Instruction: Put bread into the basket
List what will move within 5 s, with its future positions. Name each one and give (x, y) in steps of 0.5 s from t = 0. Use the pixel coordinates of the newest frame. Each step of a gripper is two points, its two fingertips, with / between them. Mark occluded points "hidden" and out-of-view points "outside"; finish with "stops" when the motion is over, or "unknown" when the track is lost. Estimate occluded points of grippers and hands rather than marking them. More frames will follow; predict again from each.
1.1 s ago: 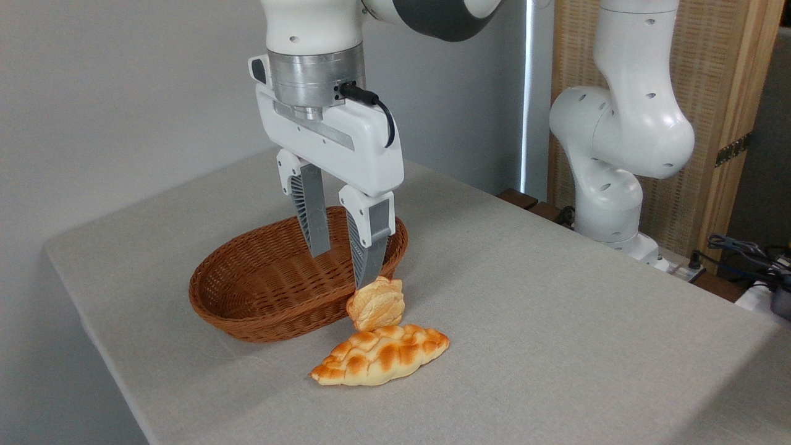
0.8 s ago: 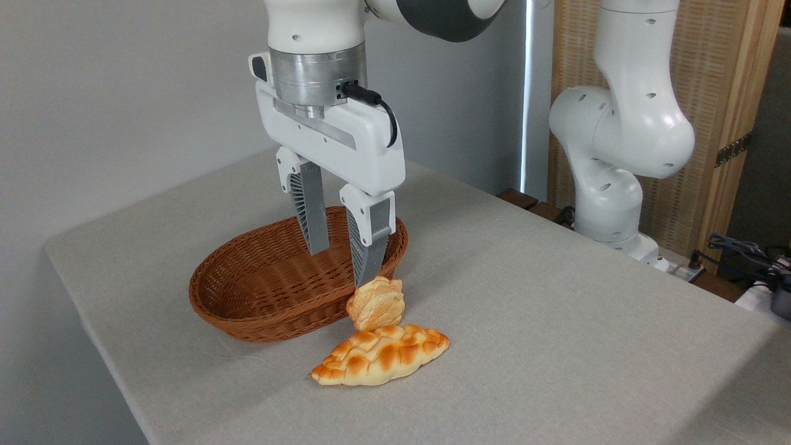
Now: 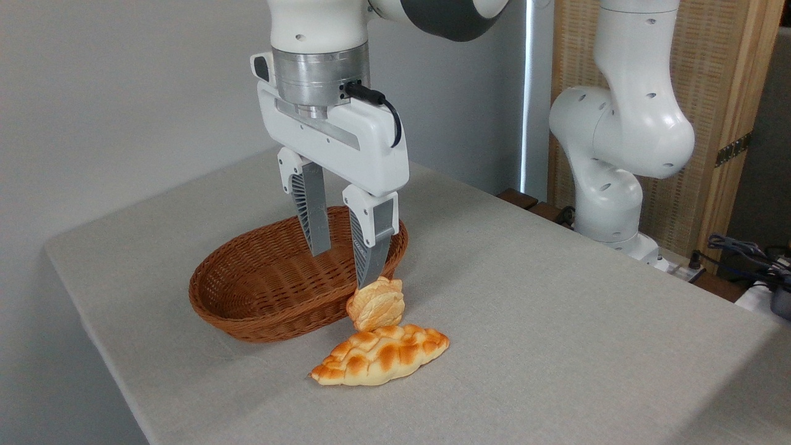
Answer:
small round bread roll: (376, 304) (376, 304) (376, 304) (376, 304) (376, 304) (377, 304) (379, 304) (386, 304) (390, 305) (394, 306) (397, 307)
robot gripper: (321, 253)/(367, 288) (325, 257)/(371, 292) (339, 261)/(377, 294) (348, 269)/(385, 301) (357, 274)/(392, 305) (364, 277)/(400, 307) (372, 282)/(408, 311) (384, 292)/(420, 320) (388, 294)/(421, 320) (394, 300)/(414, 315) (398, 303)/(409, 311)

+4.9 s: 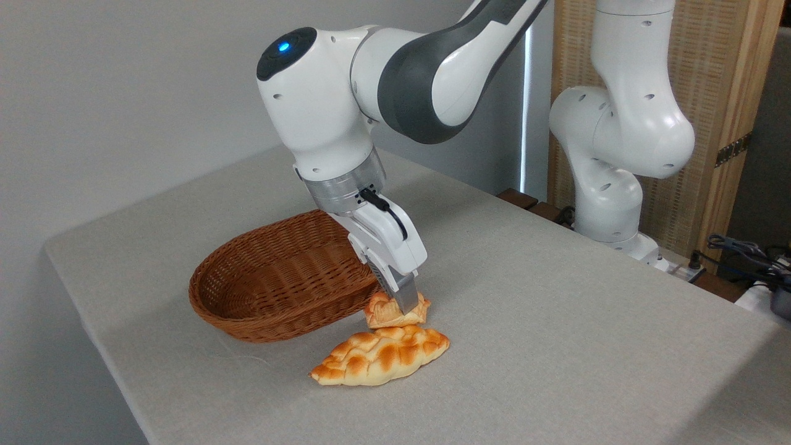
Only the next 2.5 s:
small round bread roll: (397, 307) (397, 307) (386, 307) (355, 294) (325, 282) (307, 274)
robot gripper: (398, 303)/(409, 311) (397, 303)/(408, 311) (388, 298)/(398, 307) (351, 263)/(368, 280) (313, 228)/(337, 254) (290, 206)/(319, 239)

